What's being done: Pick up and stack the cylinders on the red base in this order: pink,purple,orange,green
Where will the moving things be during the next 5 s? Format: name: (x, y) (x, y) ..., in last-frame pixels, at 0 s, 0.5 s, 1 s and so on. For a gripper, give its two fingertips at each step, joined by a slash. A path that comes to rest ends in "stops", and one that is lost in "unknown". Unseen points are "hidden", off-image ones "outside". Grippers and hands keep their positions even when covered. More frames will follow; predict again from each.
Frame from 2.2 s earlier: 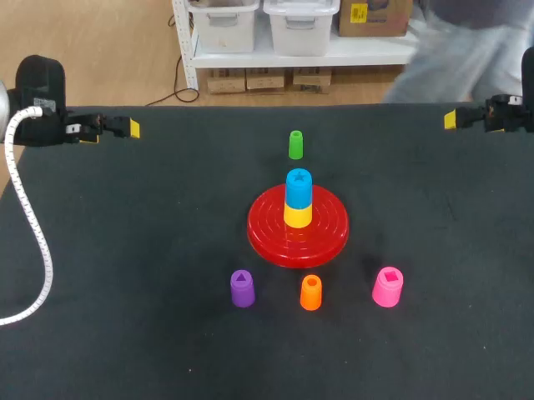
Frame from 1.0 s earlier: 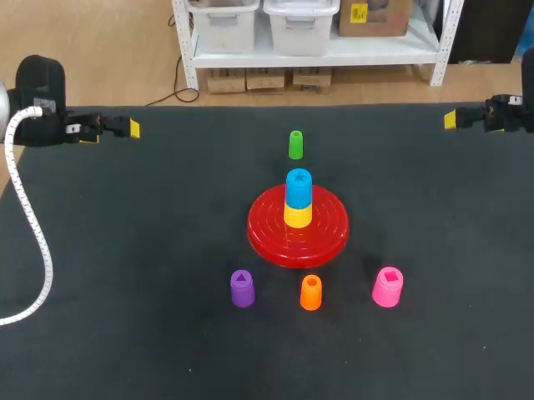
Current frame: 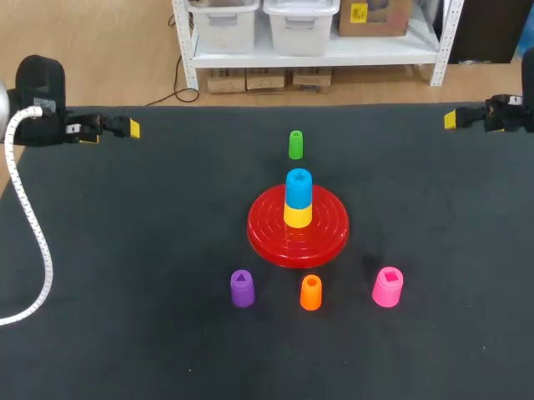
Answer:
robot's left gripper: (96, 137)/(135, 132) (96, 137)/(135, 132) (122, 99)/(158, 107) (186, 107)/(208, 138) (155, 124)/(155, 168) (145, 117)/(139, 159) (146, 117)/(140, 159) (138, 122)/(132, 163) stops
robot's right gripper: (448, 124)/(485, 126) (448, 124)/(485, 126) (448, 124)/(485, 126) (448, 124)/(485, 126) (448, 124)/(485, 126) (448, 124)/(485, 126) (448, 124)/(485, 126) (448, 124)/(485, 126) (448, 124)/(485, 126) (448, 124)/(485, 126) (379, 187)/(416, 171)

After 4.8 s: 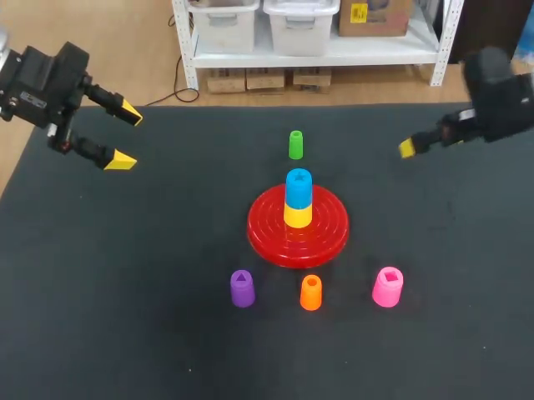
pink cylinder: (387, 287) (387, 287) (387, 287) (387, 287) (387, 287) (387, 287) (387, 287) (387, 287) (387, 287) (377, 236) (357, 180)
robot's right gripper: (409, 149)/(445, 140) (362, 260)/(398, 232) (363, 299)/(412, 269) (371, 291)/(425, 275) (372, 287)/(426, 271) (380, 294)/(434, 280) (369, 288)/(423, 276) (370, 285)/(416, 274) (375, 287)/(415, 279) (383, 267)/(406, 264) (349, 171)/(372, 166)

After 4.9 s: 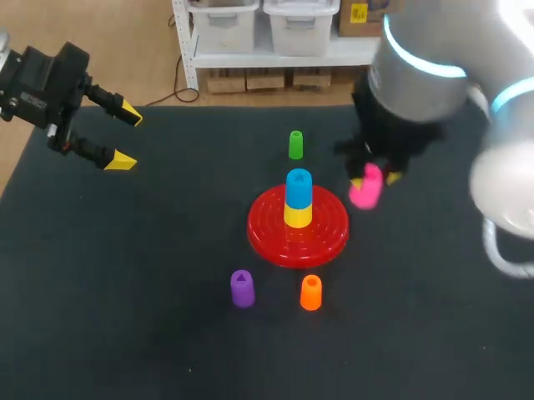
pink cylinder: (366, 186) (321, 158) (302, 154) (300, 164) (300, 169) (300, 169) hidden hidden hidden hidden hidden
robot's right gripper: (361, 185)/(385, 181) (300, 146)/(322, 140) (298, 151)/(319, 145) (292, 160)/(313, 153) (293, 166)/(313, 159) (289, 167)/(311, 159) (262, 186)/(312, 160) (247, 270)/(291, 237) (226, 299)/(266, 260) (228, 300)/(262, 270) (246, 287)/(250, 283)

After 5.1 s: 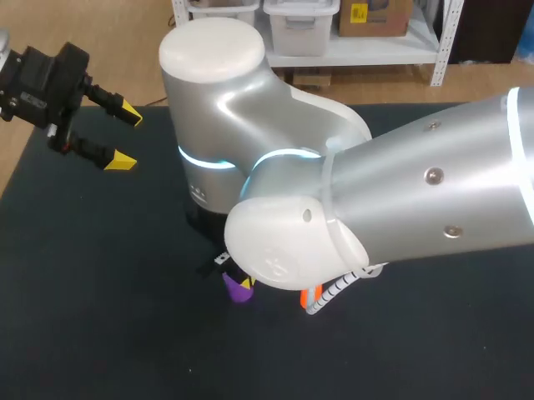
purple cylinder: (238, 285) (241, 286) (242, 286) (242, 286) (252, 221) (277, 148) (297, 132) (304, 142) (300, 145) stops
robot's right gripper: (248, 283)/(249, 283) (243, 288)/(258, 275) (225, 299)/(266, 264) (230, 293)/(255, 272) (237, 258)/(253, 247) (272, 141)/(291, 135) (293, 130)/(312, 125) (301, 142)/(320, 136) (296, 144)/(315, 138) (293, 143)/(312, 137) (292, 146)/(311, 141)

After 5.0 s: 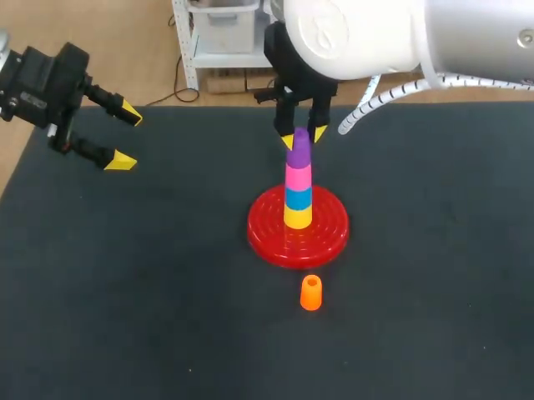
orange cylinder: (311, 292) (311, 292) (311, 292) (311, 292) (311, 292) (311, 292) (311, 292) (311, 279) (309, 222) (308, 164) (306, 118)
robot's right gripper: (292, 146)/(311, 141) (291, 147)/(345, 133) (305, 234)/(358, 211) (301, 293)/(350, 267) (292, 305)/(341, 278) (291, 295)/(331, 275) (300, 293)/(328, 279) (308, 283)/(324, 276) (315, 166)/(332, 159) (306, 102)/(323, 96) (300, 114)/(316, 108)

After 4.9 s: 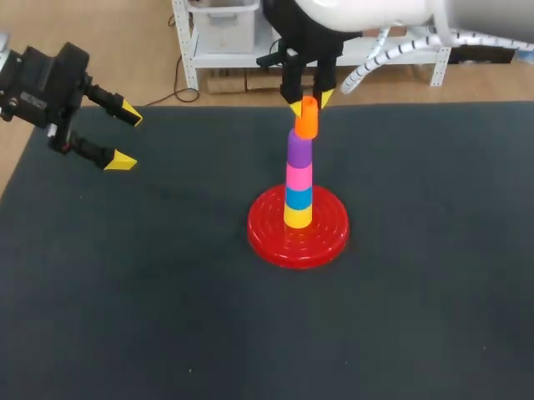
robot's right gripper: (301, 114)/(318, 107) (295, 113)/(312, 107) (294, 124)/(310, 117) (276, 89)/(320, 77) (285, 84)/(335, 75) (285, 117)/(329, 106) (283, 130)/(326, 120) (281, 131)/(324, 123) (273, 130)/(316, 122) (271, 136)/(314, 128) (273, 137)/(316, 129)

